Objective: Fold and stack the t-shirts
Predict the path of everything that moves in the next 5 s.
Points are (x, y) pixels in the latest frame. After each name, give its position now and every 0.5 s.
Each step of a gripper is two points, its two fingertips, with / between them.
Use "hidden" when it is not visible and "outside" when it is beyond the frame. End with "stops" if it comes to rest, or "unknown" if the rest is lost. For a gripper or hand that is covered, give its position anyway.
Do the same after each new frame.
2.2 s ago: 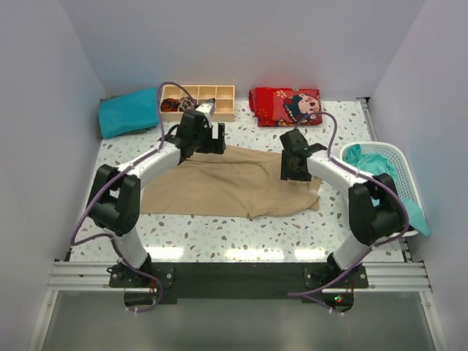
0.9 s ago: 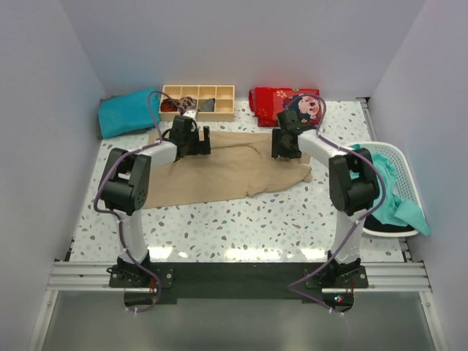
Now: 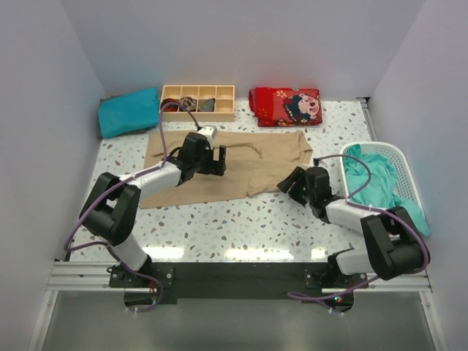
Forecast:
tan t-shirt: (221, 166) (221, 169) (223, 170) (221, 168) (222, 168) (222, 168) (222, 168) (222, 168) (224, 170) (231, 176) (239, 183)
robot's left gripper: (203, 164)/(225, 168) (202, 165)/(224, 169) (204, 172)/(225, 176) (204, 170)/(226, 174) (205, 170)/(226, 175) (205, 170)/(226, 175) (205, 170)/(226, 175) (204, 170)/(225, 174) (202, 171)/(224, 176) (200, 171)/(222, 177) (187, 175)/(211, 179)
robot's right gripper: (278, 185)/(289, 193) (281, 188)/(281, 188) (281, 176)/(281, 176) (263, 156)/(266, 157) (280, 150)/(297, 152) (284, 180)/(296, 180) (279, 180)/(288, 180) (279, 180)/(279, 180) (285, 180)/(285, 180) (298, 218)/(298, 218) (305, 248)/(305, 248)

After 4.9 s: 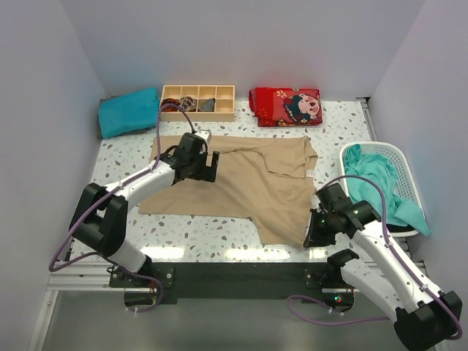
robot's left gripper: (191, 172)/(214, 176) (177, 192)/(201, 194) (161, 203)/(186, 198) (143, 207)/(164, 193) (144, 219)/(161, 204) (149, 214)/(153, 211) (155, 213)/(155, 213) (162, 208)/(163, 208) (159, 203)/(159, 203) (155, 205)/(155, 205) (150, 194)/(150, 194)
robot's right gripper: (305, 245)/(305, 245) (301, 242)/(301, 242) (293, 228)/(293, 228) (287, 218)/(287, 218) (287, 218)/(287, 218) (287, 218)/(287, 218) (290, 219)/(290, 219) (295, 228)/(295, 228) (305, 214)/(305, 214) (319, 213)/(319, 213) (301, 210)/(301, 210)

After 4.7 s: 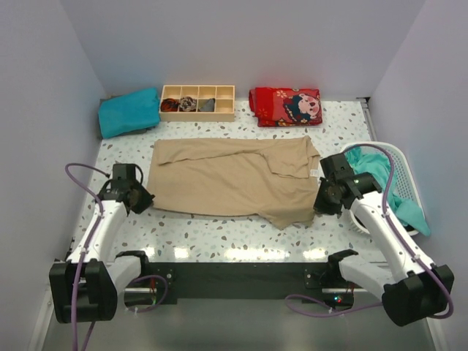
robot's left gripper: (151, 203)/(151, 203) (148, 185)/(148, 185) (152, 177)/(152, 177) (160, 172)/(160, 172) (155, 168)/(156, 168) (146, 167)/(155, 164) (167, 167)/(189, 162) (170, 172)/(192, 167) stops
robot's right gripper: (317, 211)/(317, 211) (300, 205)/(300, 205) (298, 189)/(298, 189) (307, 178)/(307, 178) (308, 169)/(308, 169) (306, 160)/(313, 161) (288, 186)/(295, 188) (280, 190)/(288, 192) stops

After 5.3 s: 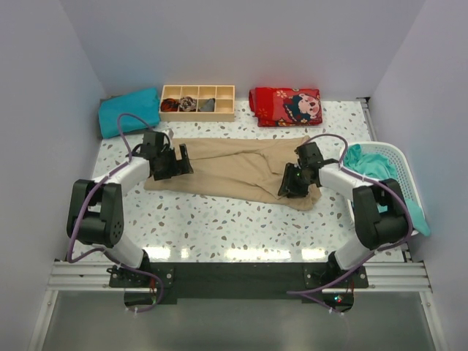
robot's left gripper: (171, 176)/(192, 171) (171, 176)/(192, 171) (172, 178)/(193, 173) (173, 179)/(194, 174) (174, 178)/(195, 173) (186, 172)/(207, 169) (193, 173)/(213, 171) (193, 174)/(213, 172) (192, 174)/(213, 172) (189, 173)/(210, 172) (182, 176)/(204, 175)
robot's right gripper: (279, 193)/(287, 196) (282, 193)/(282, 193) (276, 169)/(276, 169) (270, 159)/(270, 159) (262, 152)/(272, 153) (298, 168)/(314, 171) (302, 182)/(314, 185) (301, 186)/(304, 186) (306, 177)/(306, 177) (302, 174)/(311, 175) (308, 188)/(318, 190)

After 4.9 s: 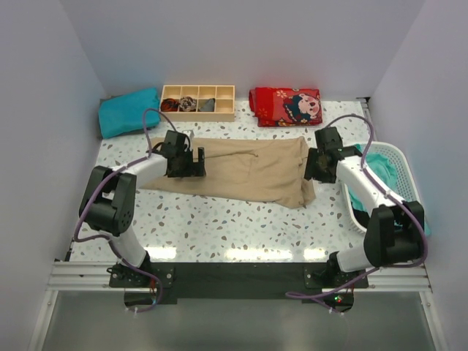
tan t-shirt: (230, 169) (229, 169) (229, 170) (228, 171) (228, 172) (228, 172) (228, 172) (228, 172) (228, 172) (231, 174) (237, 194)
robot's left gripper: (183, 175)/(205, 174) (181, 176)/(203, 176) (180, 177)/(202, 176) (177, 177)/(199, 177) (177, 177)/(200, 178) (177, 178)/(200, 178) (177, 178)/(200, 178) (179, 178)/(201, 179) (179, 153)/(201, 153) (176, 165)/(199, 163) (197, 206)/(220, 206)
robot's right gripper: (308, 179)/(321, 181) (301, 198)/(310, 201) (308, 200)/(308, 200) (321, 196)/(333, 199) (300, 179)/(312, 182) (286, 177)/(297, 180) (289, 172)/(289, 172) (280, 158)/(288, 160) (271, 165)/(279, 167) (278, 169)/(286, 171) (280, 162)/(289, 163)

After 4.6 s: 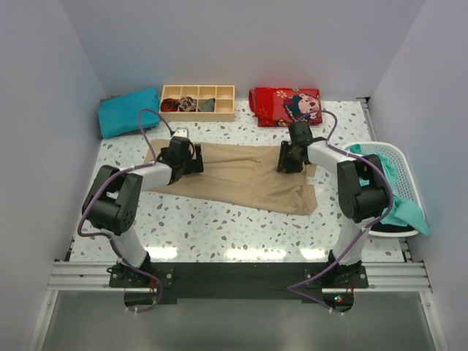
tan t-shirt: (232, 175) (238, 197) (241, 211) (239, 209) (238, 209) (233, 210) (229, 210) (235, 209) stops
robot's left gripper: (178, 169)/(200, 167) (200, 214)/(223, 214) (206, 237)/(230, 242) (215, 178)/(239, 185) (229, 183)/(250, 195) (231, 195)/(251, 204) (248, 214)/(267, 225) (247, 197)/(268, 206) (212, 170)/(236, 175) (228, 166)/(250, 171) (239, 158)/(259, 162)
robot's right gripper: (279, 170)/(287, 171) (279, 160)/(288, 162) (248, 150)/(257, 149) (280, 144)/(294, 144) (284, 178)/(297, 178) (267, 167)/(279, 166) (242, 157)/(253, 154) (240, 153)/(252, 150) (258, 139)/(271, 137) (271, 183)/(284, 180) (267, 185)/(280, 183)

